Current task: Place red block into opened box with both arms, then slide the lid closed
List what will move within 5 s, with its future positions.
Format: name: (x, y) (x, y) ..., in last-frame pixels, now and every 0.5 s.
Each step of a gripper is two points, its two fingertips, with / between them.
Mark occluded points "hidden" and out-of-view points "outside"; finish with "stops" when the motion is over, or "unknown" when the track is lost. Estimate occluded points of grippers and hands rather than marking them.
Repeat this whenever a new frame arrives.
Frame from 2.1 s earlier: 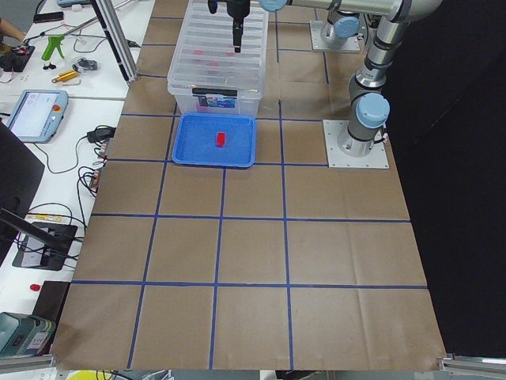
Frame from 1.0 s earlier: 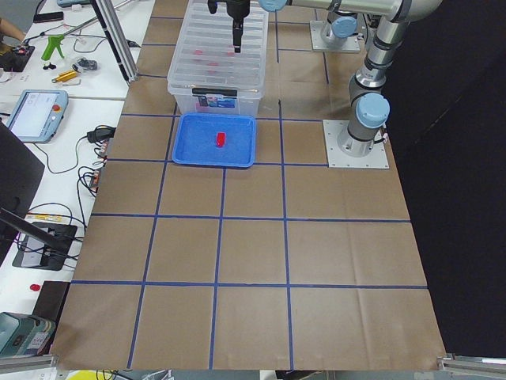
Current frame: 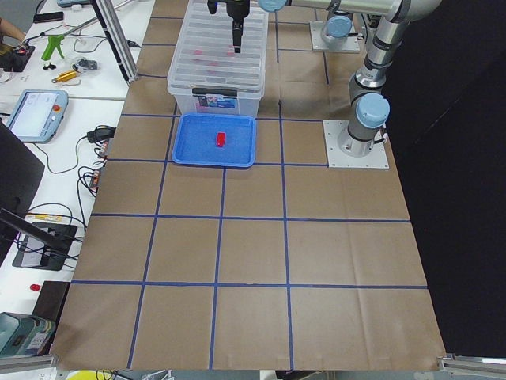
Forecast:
clear ribbed box lid: (221, 39) (221, 38) (222, 31) (224, 23) (224, 18) (225, 14) stops
black two-finger gripper: (237, 52)/(238, 45) (237, 52)/(238, 45) (237, 52)/(238, 45) (237, 52)/(238, 45) (232, 56)/(240, 48) (226, 59)/(243, 52) (219, 66)/(244, 59) (212, 87)/(237, 82) (205, 107)/(230, 106) (204, 121)/(229, 120) (206, 132)/(229, 132)

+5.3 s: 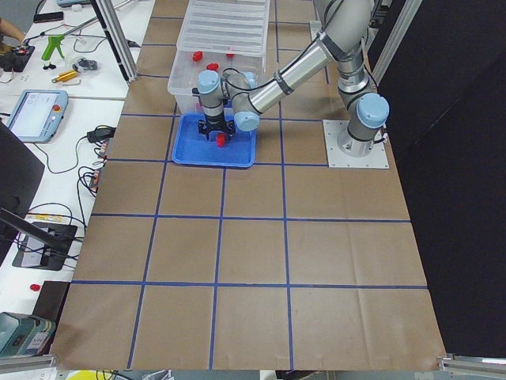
red block: (221, 139) (218, 139) (215, 118) (212, 96) hidden hidden hidden hidden hidden hidden hidden
black two-finger gripper: (207, 139)/(229, 139) (213, 140)/(222, 140) (211, 118)/(220, 118) (208, 96)/(218, 96) (208, 88)/(218, 88) (210, 90)/(220, 90) (212, 92)/(222, 92) (212, 87)/(225, 87) (211, 75)/(229, 74) (211, 63)/(233, 61) (214, 51)/(237, 48)

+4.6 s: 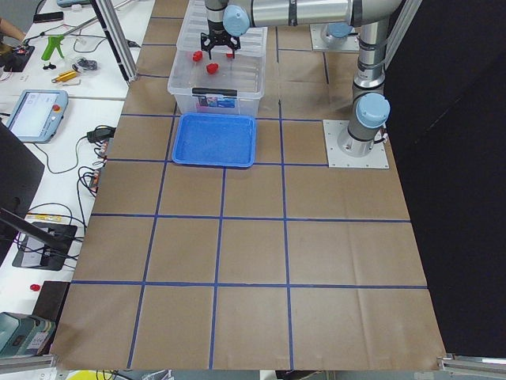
clear ribbed box lid: (225, 11) (225, 11) (225, 11) (225, 12) (224, 15) (224, 19) (223, 24) (222, 30) (221, 36) stops
black two-finger gripper: (210, 59)/(234, 58) (215, 49)/(239, 44) (223, 53)/(236, 45) (230, 56)/(235, 47) (234, 57)/(236, 49) stops

